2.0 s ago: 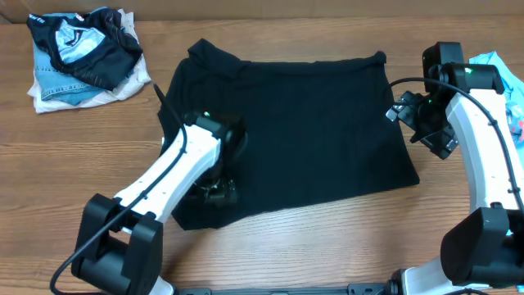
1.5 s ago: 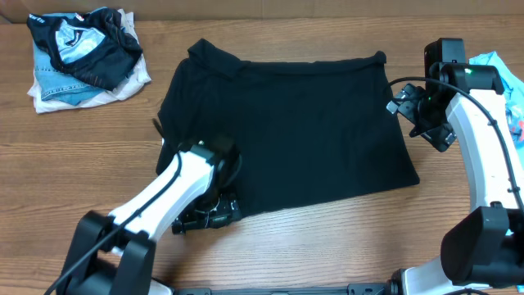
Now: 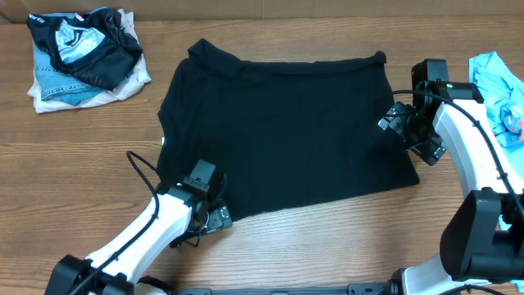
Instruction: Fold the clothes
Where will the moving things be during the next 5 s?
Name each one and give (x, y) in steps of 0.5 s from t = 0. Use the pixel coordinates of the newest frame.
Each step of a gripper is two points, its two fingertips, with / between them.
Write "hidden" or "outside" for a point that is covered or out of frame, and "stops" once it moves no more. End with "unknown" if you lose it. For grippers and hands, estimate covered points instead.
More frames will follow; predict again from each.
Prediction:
robot's left gripper: (182, 237)/(218, 222) (199, 229)/(199, 229) (198, 230)/(199, 230) (198, 230)/(198, 230) (197, 219)/(197, 219) (186, 222)/(186, 222) (178, 197)/(200, 189) (187, 222)/(221, 209) (194, 234)/(222, 222) (207, 230)/(207, 230) (186, 241)/(218, 226)
robot's right gripper: (388, 132)/(422, 157) (387, 137)/(421, 161) (380, 155)/(407, 176) (377, 173)/(396, 189) (379, 183)/(388, 192) (385, 199)/(385, 199) (391, 176)/(392, 177) stops

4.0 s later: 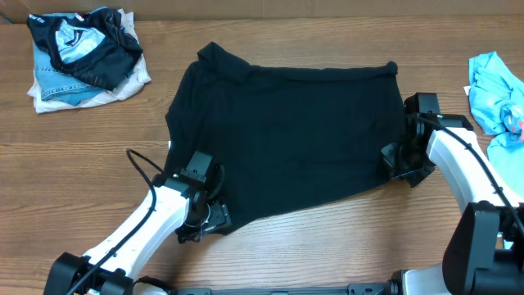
black t-shirt: (281, 137) (281, 137) (281, 137) (281, 137) (278, 140) (278, 131) (279, 122) stops
robot's left gripper: (194, 234)/(222, 222) (207, 230)/(207, 230) (186, 241)/(218, 226) (195, 231)/(215, 222) (198, 235)/(199, 235) (203, 196)/(204, 195) (182, 160)/(208, 148) (177, 172)/(212, 159) (199, 174)/(220, 166) (211, 158)/(221, 155) (221, 133)/(223, 132)
robot's right gripper: (391, 173)/(392, 175) (391, 174)/(392, 175) (391, 174)/(393, 176) (391, 174)/(393, 176) (389, 175)/(390, 176) (390, 157)/(391, 158) (380, 114)/(393, 131) (365, 117)/(389, 145) (358, 126)/(382, 154) (358, 129)/(383, 156) (360, 133)/(386, 160)

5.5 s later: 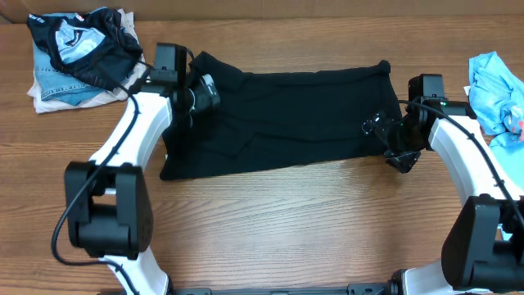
robot's left gripper: (183, 114)/(215, 97) (189, 141)/(225, 124) (225, 149)/(258, 134) (230, 155)/(254, 142) (239, 141)/(239, 141) (227, 96)/(242, 89) (207, 124)/(241, 114) (203, 130)/(239, 122) stops
robot's right gripper: (361, 135)/(387, 161) (361, 134)/(387, 161) (361, 135)/(387, 162) (361, 135)/(387, 162) (361, 135)/(387, 162) (363, 131)/(389, 157) (372, 113)/(398, 139) (369, 115)/(392, 137) (368, 118)/(390, 140) (368, 115)/(388, 135) (371, 112)/(386, 127)

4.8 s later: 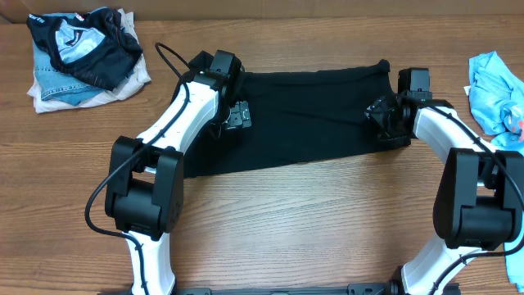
black t-shirt: (279, 119) (279, 119) (279, 119) (279, 119) (279, 119) (279, 119) (279, 119) (282, 120) (297, 125) stops
robot's left gripper: (203, 130)/(239, 123) (203, 130)/(239, 123) (201, 129)/(237, 124) (181, 131)/(223, 127) (175, 163)/(215, 155) (174, 183)/(211, 171) (185, 179)/(209, 171) (198, 181)/(198, 181) (174, 186)/(174, 185) (168, 178)/(204, 165) (155, 181)/(190, 168)
robot's right gripper: (369, 114)/(387, 132) (376, 110)/(382, 116) (374, 83)/(392, 102) (402, 91)/(435, 115) (390, 120)/(423, 141) (381, 130)/(410, 149) (384, 135)/(403, 148) (397, 154)/(397, 154) (418, 161)/(418, 162) stops

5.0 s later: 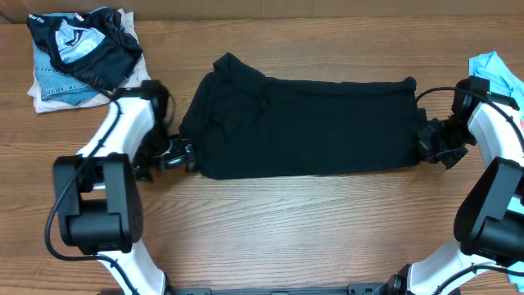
black t-shirt: (299, 125) (298, 125) (298, 125) (298, 125) (297, 127) (294, 131) (300, 142) stops
robot's left gripper: (155, 181)/(190, 168) (139, 170)/(174, 154) (174, 164)/(210, 152) (179, 167)/(210, 156) (186, 169)/(199, 165) (173, 177)/(174, 177) (147, 184)/(179, 180) (184, 141)/(219, 132) (218, 150)/(246, 140) (220, 150)/(244, 139) (226, 151)/(240, 145)
robot's right gripper: (419, 158)/(420, 159) (419, 158)/(420, 159) (419, 158)/(420, 159) (419, 158)/(420, 159) (419, 158)/(420, 159) (421, 158)/(421, 158) (414, 156)/(442, 179) (404, 130)/(433, 158) (403, 121)/(431, 148) (410, 107)/(436, 134) (412, 101)/(438, 127)

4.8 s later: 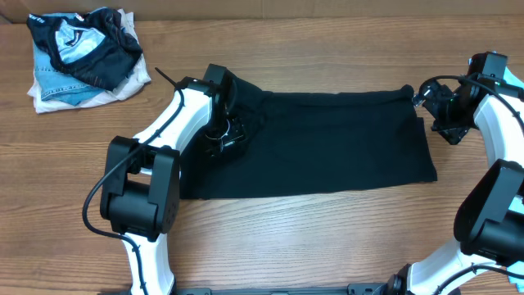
black t-shirt: (300, 142) (300, 142) (300, 142) (301, 142) (301, 142) (301, 142) (301, 142) (301, 142) (302, 142) (304, 146) (305, 153)
robot's left gripper: (222, 154)/(244, 144) (233, 148)/(233, 148) (232, 148)/(234, 148) (232, 148)/(233, 148) (233, 148)/(233, 148) (232, 150)/(232, 150) (222, 160)/(222, 160) (212, 173)/(212, 173) (195, 177)/(196, 177) (211, 208)/(211, 208) (203, 228)/(203, 228)
robot's right gripper: (411, 103)/(438, 130) (415, 93)/(442, 118) (415, 101)/(438, 117) (411, 116)/(427, 126) (419, 122)/(423, 125) (424, 121)/(424, 121) (430, 124)/(430, 124) (433, 134)/(433, 134) (445, 139)/(445, 139) (458, 163)/(459, 163) (478, 187)/(478, 187)

